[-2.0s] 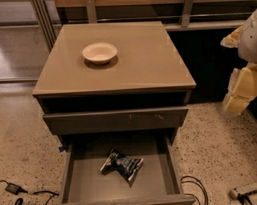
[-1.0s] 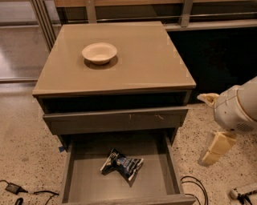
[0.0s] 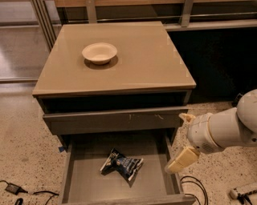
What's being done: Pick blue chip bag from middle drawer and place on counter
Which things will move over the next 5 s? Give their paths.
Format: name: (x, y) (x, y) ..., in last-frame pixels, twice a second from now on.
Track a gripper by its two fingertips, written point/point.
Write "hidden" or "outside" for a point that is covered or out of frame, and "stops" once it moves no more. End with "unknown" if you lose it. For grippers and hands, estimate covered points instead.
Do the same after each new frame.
robot gripper: (179, 115)/(167, 171) (168, 120)/(156, 175) (156, 125)/(145, 178) (146, 130)/(134, 181) (136, 134)/(124, 181) (135, 137)/(123, 182) (135, 142)/(123, 185) (135, 147)/(123, 188) (135, 149)/(122, 188) (134, 150)/(119, 188) (130, 154)/(119, 182)

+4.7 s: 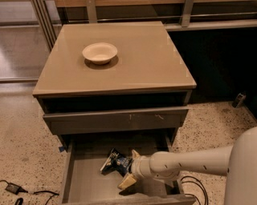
blue chip bag: (121, 164) (118, 164) (116, 165) (115, 165) (114, 165) (116, 155) (119, 147) (121, 144) (123, 133) (124, 122) (126, 113)
robot gripper: (133, 151)/(118, 187) (129, 156)/(120, 179) (125, 162)/(121, 171) (124, 163)/(121, 170) (123, 162)/(121, 168) (125, 152)/(124, 158) (130, 143)/(128, 151) (133, 140)/(131, 148) (137, 126)/(135, 135) (139, 113)/(138, 124) (141, 102)/(140, 113)

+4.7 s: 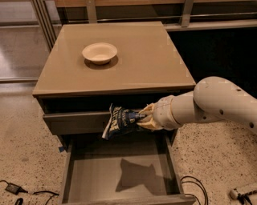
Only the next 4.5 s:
blue chip bag: (123, 122) (128, 108) (131, 97) (133, 87) (131, 76) (136, 69) (140, 61) (142, 62) stops
robot gripper: (139, 113)/(137, 124) (142, 97)/(141, 107) (146, 85)/(145, 96) (147, 75)/(146, 87) (143, 64)/(142, 75) (148, 57)/(146, 67) (152, 49)/(150, 59) (154, 50)/(152, 61) stops

